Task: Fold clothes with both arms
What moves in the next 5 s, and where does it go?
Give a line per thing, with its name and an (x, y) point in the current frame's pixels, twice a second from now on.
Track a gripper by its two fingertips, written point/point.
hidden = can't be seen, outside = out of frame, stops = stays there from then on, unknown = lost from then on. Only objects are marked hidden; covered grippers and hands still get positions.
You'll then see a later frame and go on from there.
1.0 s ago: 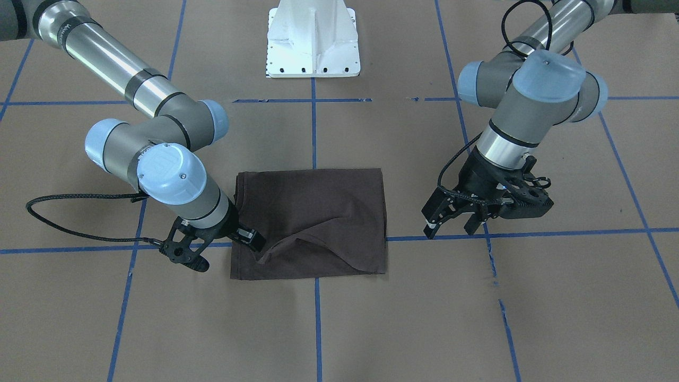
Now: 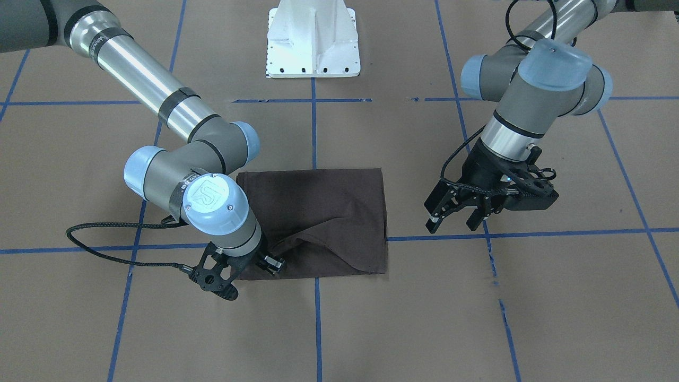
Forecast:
dark brown folded shirt: (309, 224) (309, 224) (309, 224) (301, 230) (293, 237) stops
robot's left gripper: (468, 228)/(431, 230) (469, 227)/(432, 228) (469, 226)/(432, 227) (469, 225)/(431, 226) (469, 225)/(431, 226) (480, 218)/(444, 219) (579, 196)/(536, 192) outside/(662, 168) outside outside outside
robot's right gripper: (275, 272)/(245, 257) (269, 273)/(252, 263) (262, 268)/(261, 267) (240, 275)/(240, 275) (225, 287)/(216, 282) (169, 317)/(129, 303) (37, 293)/outside outside outside outside outside

